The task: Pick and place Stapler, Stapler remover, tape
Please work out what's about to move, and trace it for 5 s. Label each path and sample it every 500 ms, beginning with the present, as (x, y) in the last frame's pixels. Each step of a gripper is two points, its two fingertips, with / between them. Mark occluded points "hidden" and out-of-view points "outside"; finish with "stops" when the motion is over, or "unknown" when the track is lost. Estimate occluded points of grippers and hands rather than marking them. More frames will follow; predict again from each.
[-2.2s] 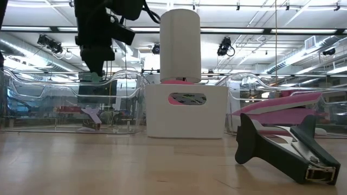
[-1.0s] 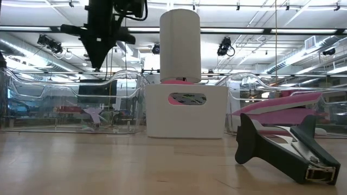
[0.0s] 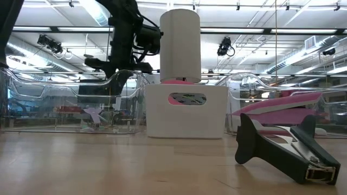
grey staple remover: (115, 115) (115, 115) (115, 115) (115, 115) (114, 116) (111, 90) (108, 65) (104, 39) (115, 43) (124, 118) (127, 121)
robot's left gripper: (115, 95)/(118, 95) (108, 97)/(122, 98) (107, 115)/(122, 115) (107, 121)/(117, 122) (115, 121)/(116, 121) (122, 100)/(122, 100) (120, 62)/(120, 62) (91, 37)/(91, 37) (103, 43)/(104, 43) (116, 43)/(121, 42) (161, 2)/outside

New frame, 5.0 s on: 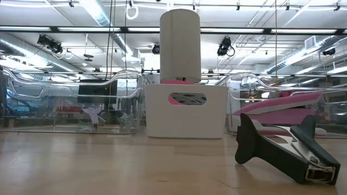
black staple remover: (287, 150) (287, 150) (288, 149) (289, 149) (295, 140) (307, 119) (320, 98) (300, 22) hidden hidden hidden
robot's left gripper: (161, 2)/outside outside outside outside outside outside outside outside outside outside outside
robot's right gripper: outside outside (300, 68)/(281, 85) (300, 78)/(274, 98) (315, 131)/(278, 138) (312, 149)/(297, 150) (315, 112)/(301, 116) (277, 24)/(276, 25) outside outside outside

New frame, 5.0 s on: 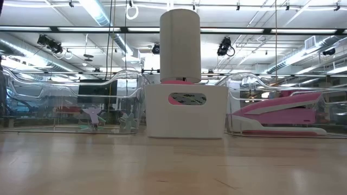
black staple remover: hidden hidden hidden hidden hidden hidden hidden (119, 31) (115, 65) (112, 99) (112, 116)
robot's left gripper: outside outside outside outside outside outside outside (110, 34)/(110, 34) (100, 55)/(100, 55) (96, 98)/(97, 98) (108, 88)/(109, 89)

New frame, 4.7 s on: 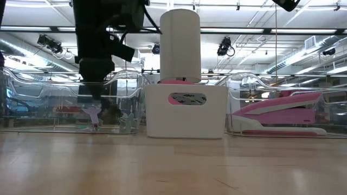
robot's left gripper: (96, 99)/(97, 100) (121, 72)/(121, 72) outside outside outside (90, 31)/(90, 30) (89, 47)/(89, 47) (89, 48)/(89, 48) (91, 38)/(91, 38) (96, 46)/(96, 46) (98, 49)/(98, 49)
robot's right gripper: outside outside/(264, 3) (244, 9)/(245, 12) outside (272, 9)/(271, 10) (274, 29)/(274, 30) (273, 44)/(272, 45) (273, 43)/(272, 44) (270, 42)/(270, 43) (269, 45)/(269, 46) (271, 39)/(271, 40)

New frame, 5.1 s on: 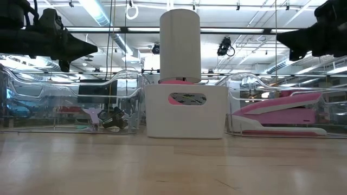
robot's left gripper: (98, 49)/(98, 49) (98, 49)/(98, 49) (98, 49)/(98, 49) (81, 38)/(80, 37) (68, 31)/(66, 30) (75, 29)/(74, 29) stops

